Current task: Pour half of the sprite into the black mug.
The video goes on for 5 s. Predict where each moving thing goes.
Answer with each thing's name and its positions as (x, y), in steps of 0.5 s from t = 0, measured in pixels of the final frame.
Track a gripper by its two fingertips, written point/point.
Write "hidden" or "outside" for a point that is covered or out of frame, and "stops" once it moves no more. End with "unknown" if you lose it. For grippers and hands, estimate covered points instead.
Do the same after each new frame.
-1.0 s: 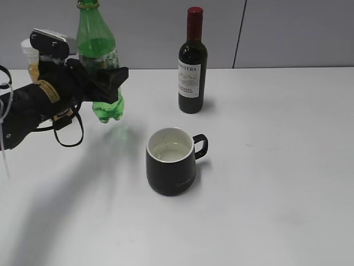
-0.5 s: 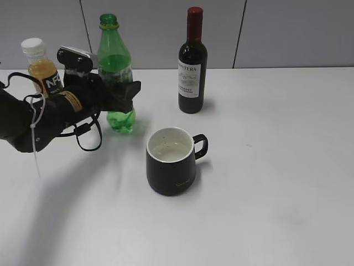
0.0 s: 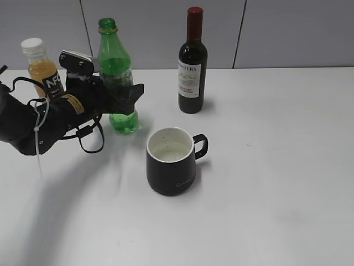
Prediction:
robot's left gripper: (120, 79)/(142, 87) (110, 84)/(135, 94) (78, 92)/(105, 101) (5, 84)/(40, 92) outside outside outside outside outside stops

